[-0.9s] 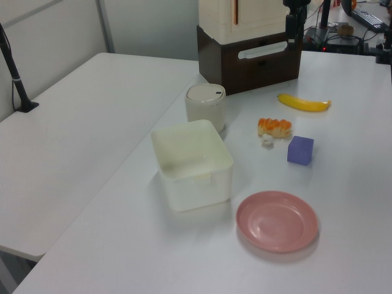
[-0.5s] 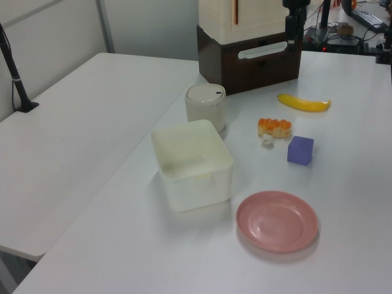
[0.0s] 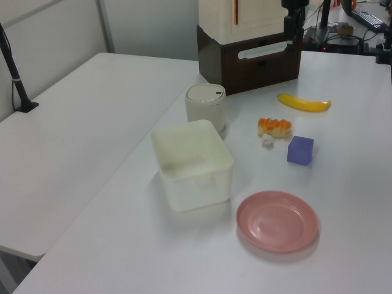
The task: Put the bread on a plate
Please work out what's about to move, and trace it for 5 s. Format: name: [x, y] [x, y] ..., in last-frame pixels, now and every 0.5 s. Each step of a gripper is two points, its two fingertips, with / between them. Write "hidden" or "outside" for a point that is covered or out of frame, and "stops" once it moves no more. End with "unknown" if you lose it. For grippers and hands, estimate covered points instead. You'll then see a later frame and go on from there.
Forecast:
orange-topped bread: [274, 128] [274, 128] [274, 128] [274, 128] [274, 128] [274, 128] [274, 128] [270, 125] [261, 129] [264, 161] [267, 211]
gripper: [298, 39]/[291, 51] [297, 40]/[289, 52] [296, 41]/[289, 53] [294, 52]/[287, 64] [285, 73]/[278, 85] [281, 104]/[276, 118] [277, 122]/[274, 135] [271, 115]/[269, 122] [262, 116]/[260, 125] [263, 156]/[262, 169] [270, 184]/[269, 205]

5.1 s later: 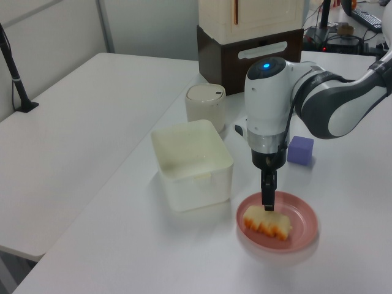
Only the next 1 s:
orange-topped bread: [267, 223] [264, 230] [263, 230]
gripper: [270, 184]/[268, 208] [268, 154]/[262, 177] [279, 86]/[270, 103]

